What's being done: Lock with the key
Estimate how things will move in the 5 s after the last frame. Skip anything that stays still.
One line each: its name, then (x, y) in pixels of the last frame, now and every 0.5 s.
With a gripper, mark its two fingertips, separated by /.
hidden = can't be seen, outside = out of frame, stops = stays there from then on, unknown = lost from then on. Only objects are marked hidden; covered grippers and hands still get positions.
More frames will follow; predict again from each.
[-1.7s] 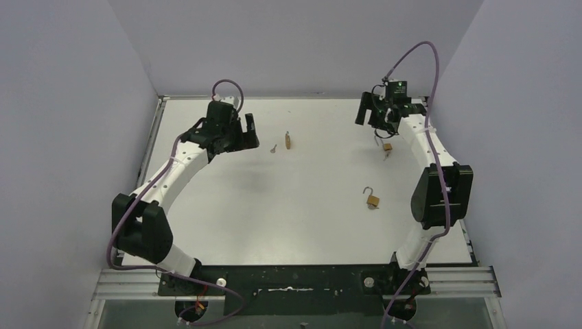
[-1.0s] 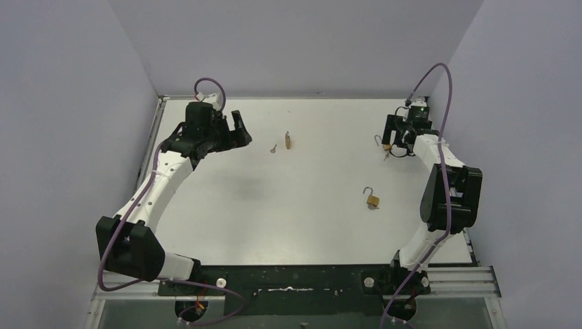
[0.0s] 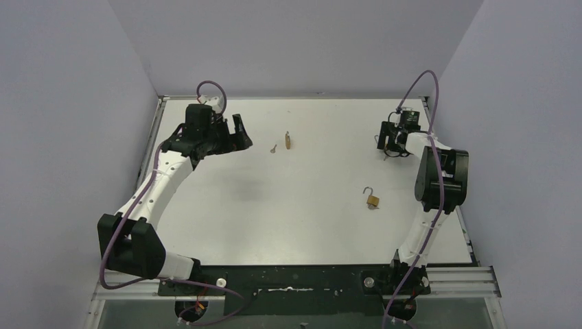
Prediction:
long-shackle brass padlock: (384, 144) (384, 144) (383, 144) (382, 144) (382, 146) (337, 123) (291, 154) (280, 158) stops
pair of keys on a ring: (387, 155) (387, 155) (386, 155) (386, 156) (386, 158) (343, 139) (305, 172) (295, 173) stops
robot's left gripper: (228, 146)/(250, 143) (228, 148)/(250, 144) (226, 147)/(248, 143) (224, 147)/(246, 143) (224, 146)/(246, 142) (250, 138)/(262, 140) (267, 140)/(265, 155) (270, 148)/(266, 161) (270, 150)/(268, 157) (271, 156)/(271, 156) (268, 146)/(268, 146)
robot's right gripper: (382, 147)/(401, 150) (383, 144)/(396, 145) (379, 144)/(390, 144) (381, 145)/(387, 145) (381, 149)/(386, 150) (339, 125)/(344, 124) (293, 157)/(295, 157) (282, 160)/(283, 160) (281, 161)/(282, 161) (282, 162)/(283, 162) (299, 127)/(308, 118)

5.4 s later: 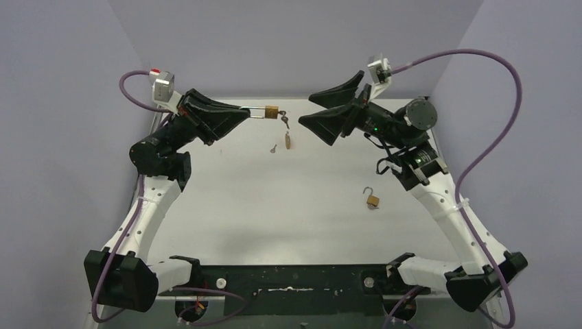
long-shackle brass padlock: (264, 112) (256, 101) (257, 102) (257, 104) (281, 103) (271, 130) (268, 128) (268, 129) stops
pair of keys on a ring: (285, 118) (278, 105) (277, 101) hidden hidden hidden hidden hidden hidden hidden hidden
robot's left gripper: (249, 111)/(249, 111) (245, 102)/(245, 102) (245, 103)/(245, 103) (244, 104)/(244, 104) (248, 107)/(244, 126) (250, 122)/(242, 138) (254, 132)/(248, 141) (254, 138)/(254, 138) (257, 143)/(257, 143) (261, 142)/(261, 142) (258, 134)/(258, 134)
robot's right gripper: (299, 118)/(308, 98) (275, 119)/(279, 102) (265, 112)/(266, 100) (261, 110)/(261, 108) (287, 109)/(286, 108) (278, 135)/(276, 133) (275, 135)/(273, 133) (274, 135)/(273, 133) (273, 138)/(272, 136) (269, 143)/(268, 141) (271, 144)/(270, 141)

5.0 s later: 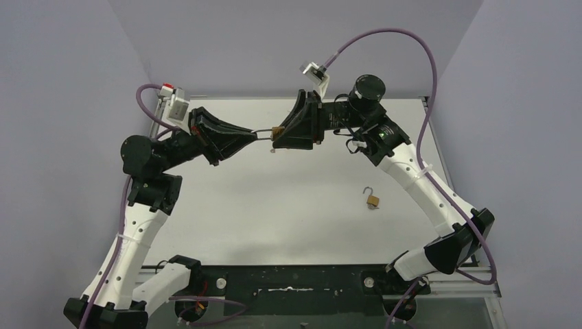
long-shackle brass padlock: (269, 134) (266, 126) (266, 125) (266, 125) (266, 126) (261, 123) (265, 136) (256, 164) (245, 168) (239, 168) (237, 167)
pair of keys on a ring: hidden (286, 128) (285, 125) (284, 125) (283, 127) (301, 123) (304, 166) (288, 228) (286, 234) hidden (290, 230)
robot's left gripper: (257, 133)/(257, 133) (254, 126)/(254, 126) (254, 125)/(254, 125) (254, 125)/(254, 125) (254, 125)/(254, 125) (247, 121)/(247, 121) (258, 135)/(258, 135) (254, 164)/(254, 164) (237, 164)/(237, 164) stops
robot's right gripper: (272, 144)/(270, 140) (299, 131)/(298, 116) (292, 135)/(294, 123) (282, 137)/(283, 129) (281, 132)/(281, 132) (305, 124)/(305, 124) (303, 151)/(303, 151) (306, 169)/(306, 169) (286, 225)/(294, 217) (284, 238)/(289, 233) (289, 227)/(289, 227)

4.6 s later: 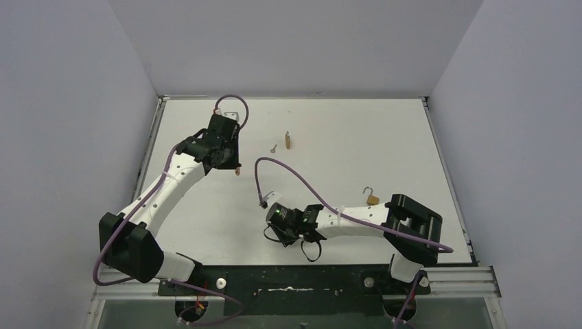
long-shackle brass padlock: (237, 168) (237, 167) (238, 167) (241, 168) (246, 170) (252, 172) (263, 173) (272, 169) stops
pair of keys on a ring: hidden (290, 230) hidden hidden hidden hidden hidden (291, 179) stops
robot's left gripper: (233, 164)/(233, 164) (233, 163)/(233, 163) (234, 163)/(234, 163) (234, 164)/(234, 164) (234, 164)/(234, 164) (243, 166)/(243, 166) (262, 167)/(262, 167) (270, 163)/(270, 163) (270, 162)/(270, 162) (269, 160)/(274, 160) (254, 158)/(274, 157)
robot's right gripper: (284, 237)/(287, 235) (293, 215)/(293, 215) (282, 235)/(292, 226) (288, 237)/(294, 231) (289, 232)/(290, 232) (300, 203)/(300, 203) (289, 179)/(289, 179) (293, 166)/(293, 166) (288, 174)/(294, 172) (287, 176)/(292, 174) (289, 171)/(292, 170)

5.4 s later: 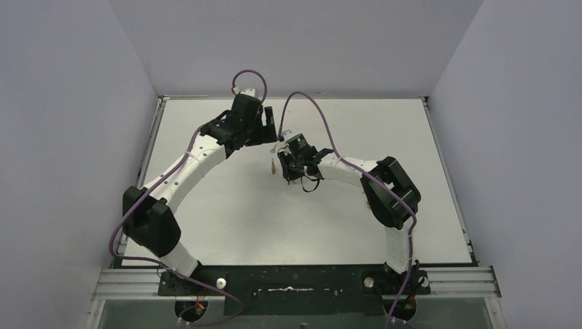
short-shackle brass padlock: (372, 198) (372, 198) hidden (372, 198) (372, 198) (372, 198) (373, 197) (373, 195) (374, 195) (365, 187) (339, 161)
robot's left gripper: (250, 138)/(272, 136) (236, 139)/(258, 135) (231, 140)/(253, 135) (226, 138)/(249, 133) (226, 141)/(250, 138) (232, 156)/(254, 155) (230, 157)/(252, 157) (231, 158)/(252, 158) (232, 159)/(253, 158) (231, 161)/(252, 161) (271, 183)/(289, 195)
robot's right gripper: (286, 176)/(289, 174) (288, 179)/(289, 179) (288, 173)/(288, 173) (287, 166)/(289, 166) (358, 142)/(375, 145) (375, 194)/(393, 199) (368, 195)/(382, 198) (369, 190)/(382, 193) (369, 196)/(385, 199) (370, 196)/(376, 197) (337, 163)/(344, 165)

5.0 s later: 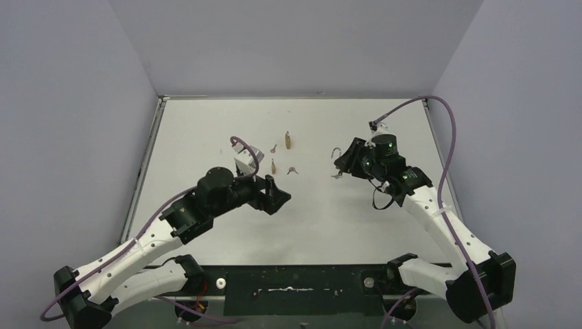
short-shackle brass padlock: (339, 161) (315, 159) (316, 148) (315, 144) (310, 144) (306, 143) (296, 145) (285, 157) (276, 167) stops
robot's left gripper: (271, 183)/(289, 195) (299, 157)/(317, 171) (304, 156)/(320, 169) (306, 155)/(322, 168) (310, 149)/(321, 158) (309, 150)/(309, 150) (292, 145)/(292, 146) (271, 152)/(271, 152) (273, 172)/(273, 173) (271, 169)/(271, 169) (271, 167)/(271, 169)
robot's right gripper: (338, 164)/(345, 166) (312, 160)/(318, 164) (313, 150)/(319, 154) (313, 146)/(318, 150) (308, 147)/(313, 151) (305, 146)/(310, 150) (302, 132)/(322, 137) (294, 141)/(300, 125) (291, 159)/(291, 138) (288, 167)/(287, 154) (286, 162)/(286, 161)

